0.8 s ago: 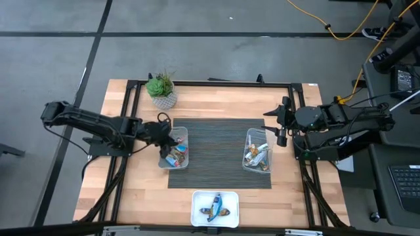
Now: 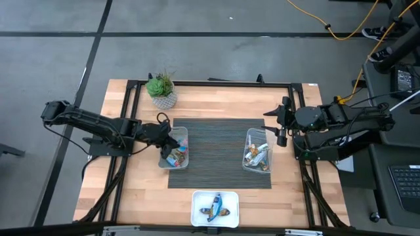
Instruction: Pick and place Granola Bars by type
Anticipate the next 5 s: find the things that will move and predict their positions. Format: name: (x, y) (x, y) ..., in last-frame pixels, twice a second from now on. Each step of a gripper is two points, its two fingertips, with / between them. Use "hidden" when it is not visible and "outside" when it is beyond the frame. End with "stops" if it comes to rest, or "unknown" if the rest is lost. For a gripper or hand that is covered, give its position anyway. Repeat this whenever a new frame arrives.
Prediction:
robot's left gripper: (179, 144)/(180, 146) (177, 148)/(177, 151) (164, 120)/(161, 126) (142, 112)/(140, 119) (163, 126)/(162, 131) (167, 130)/(167, 135) (168, 140)/(167, 146) (168, 141)/(166, 147) (167, 133)/(166, 138) stops
robot's right gripper: (262, 127)/(264, 115) (262, 127)/(264, 115) (261, 124)/(263, 113) (260, 124)/(263, 113) (258, 125)/(261, 114) (255, 127)/(258, 116) (255, 127)/(258, 116) (255, 126)/(258, 116) (253, 125)/(257, 114) (253, 126)/(256, 115) (262, 127)/(263, 115)

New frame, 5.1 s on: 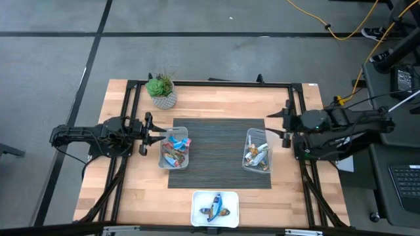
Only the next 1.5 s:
robot's right gripper: (265, 128)/(266, 117) (268, 129)/(269, 118) (265, 146)/(263, 136) (265, 144)/(263, 135)

